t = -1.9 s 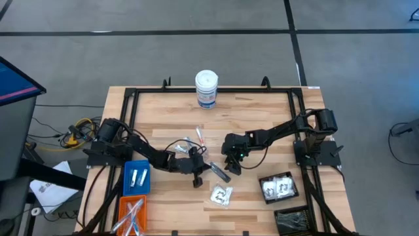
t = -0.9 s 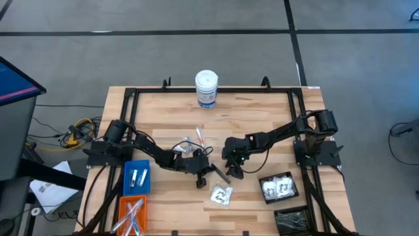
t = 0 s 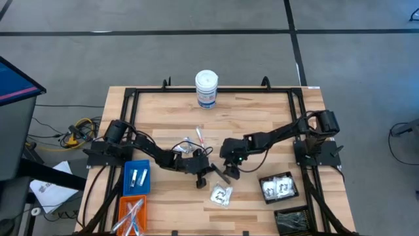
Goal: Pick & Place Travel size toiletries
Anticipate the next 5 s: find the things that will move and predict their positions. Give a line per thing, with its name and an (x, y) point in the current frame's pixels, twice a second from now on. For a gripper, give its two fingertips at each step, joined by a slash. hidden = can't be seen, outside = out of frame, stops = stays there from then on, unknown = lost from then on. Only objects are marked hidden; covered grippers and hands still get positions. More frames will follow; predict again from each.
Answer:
black comb in clear wrapper: (221, 173) (221, 173) (221, 173) (221, 173) (221, 173) (226, 172) (246, 180) (274, 201) (290, 214) hidden hidden
robot's left gripper: (212, 170)/(212, 170) (212, 170)/(212, 170) (212, 170)/(212, 170) (213, 169)/(213, 169) (214, 166)/(214, 166) (215, 167)/(215, 167) (209, 169)/(209, 169) (206, 164)/(206, 164) (210, 165)/(210, 165) (213, 168)/(213, 168) (214, 168)/(213, 168)
robot's right gripper: (223, 174)/(224, 166) (222, 177)/(223, 169) (222, 176)/(225, 168) (222, 175)/(225, 167) (221, 177)/(224, 169) (225, 169)/(225, 168) (247, 163)/(247, 163) (300, 200)/(300, 199) (292, 216)/(292, 215) (292, 221)/(292, 220) (291, 222)/(292, 216)

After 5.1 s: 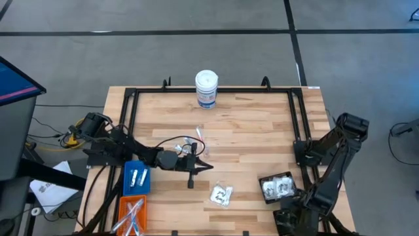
robot's left gripper: (213, 168)/(213, 168) (213, 168)/(213, 168) (213, 169)/(213, 169) (209, 167)/(209, 167) (200, 159)/(200, 159) (196, 157)/(196, 157) (188, 155)/(188, 155) stops
robot's right gripper: (292, 222)/(292, 215) (275, 205)/(275, 196) (237, 170)/(237, 163) (204, 153)/(204, 147) (194, 132)/(196, 127) (189, 131)/(191, 127) (188, 140)/(190, 137) (190, 144)/(192, 141) (189, 146)/(193, 140) (188, 145)/(194, 138) (188, 144)/(194, 137)

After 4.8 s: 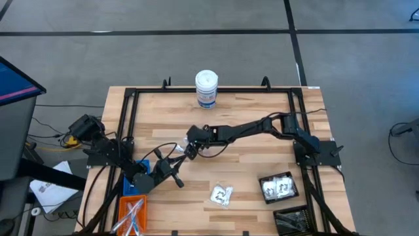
small toothpaste tube: (189, 144) hidden hidden hidden hidden hidden hidden hidden (194, 150) (194, 168) (194, 170)
robot's left gripper: (187, 155)/(187, 155) (187, 156)/(187, 156) (190, 157)/(190, 157) (190, 157)/(190, 157) (190, 157)/(190, 157) (189, 157)/(189, 157) (189, 158)/(189, 158) (189, 158)/(189, 158) (191, 159)/(191, 159) (194, 177)/(194, 177) (191, 174)/(191, 174)
robot's right gripper: (187, 146)/(193, 139) (187, 145)/(193, 138) (186, 147)/(192, 139) (192, 144)/(197, 138) (193, 141)/(194, 140) (194, 140)/(194, 139) (196, 139)/(196, 138) (203, 135)/(204, 133) (198, 152)/(198, 150) (199, 167)/(198, 165) (198, 170)/(198, 168)

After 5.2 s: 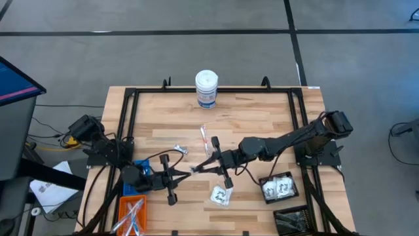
small toothpaste tube: (194, 170) (189, 173) (187, 169) (187, 168) (181, 165) (181, 169) (182, 169) (183, 169) (177, 164) (165, 157) (162, 161)
robot's left gripper: (191, 174)/(191, 174) (193, 163)/(195, 173) (188, 165)/(190, 180) (189, 162)/(188, 176) (192, 156)/(192, 170) (190, 158)/(190, 173) (189, 165)/(188, 173) (188, 169)/(188, 170) (182, 165)/(182, 165) (168, 153)/(168, 153) (166, 159)/(166, 160)
robot's right gripper: (198, 170)/(197, 168) (192, 173)/(192, 170) (191, 170)/(191, 167) (191, 168)/(191, 165) (184, 166)/(184, 163) (184, 169)/(184, 166) (184, 168)/(184, 165) (184, 170)/(184, 164) (183, 172)/(184, 158) (182, 164)/(183, 150) (181, 162)/(183, 147)

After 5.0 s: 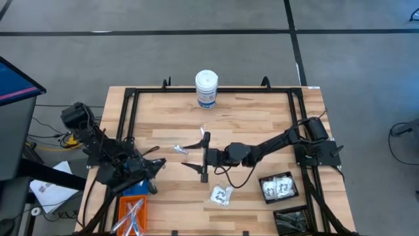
small toothpaste tube: (162, 161) (174, 197) (161, 193) (147, 175) hidden (139, 174) stops
robot's left gripper: (166, 159)/(166, 160) (178, 197)/(178, 197) (166, 194)/(166, 195) (145, 178)/(145, 178) (138, 175)/(141, 177) (136, 178)/(141, 181) (152, 170)/(155, 175) (173, 166)/(175, 173) (187, 154)/(188, 160) (188, 154)/(188, 159) (182, 148)/(182, 153)

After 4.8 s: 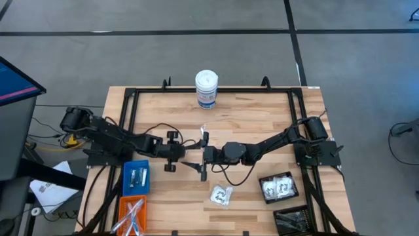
small toothpaste tube: hidden hidden (181, 149) hidden hidden hidden (181, 149) (180, 148) (173, 146) (162, 152) (148, 163)
robot's left gripper: (183, 149)/(182, 154) (183, 146)/(183, 153) (185, 146)/(184, 156) (186, 151)/(186, 157) (186, 146)/(187, 150) (185, 141)/(187, 151) (180, 143)/(182, 151) (181, 146)/(182, 147) (178, 144)/(178, 146) (167, 157)/(168, 158) (151, 166)/(152, 168)

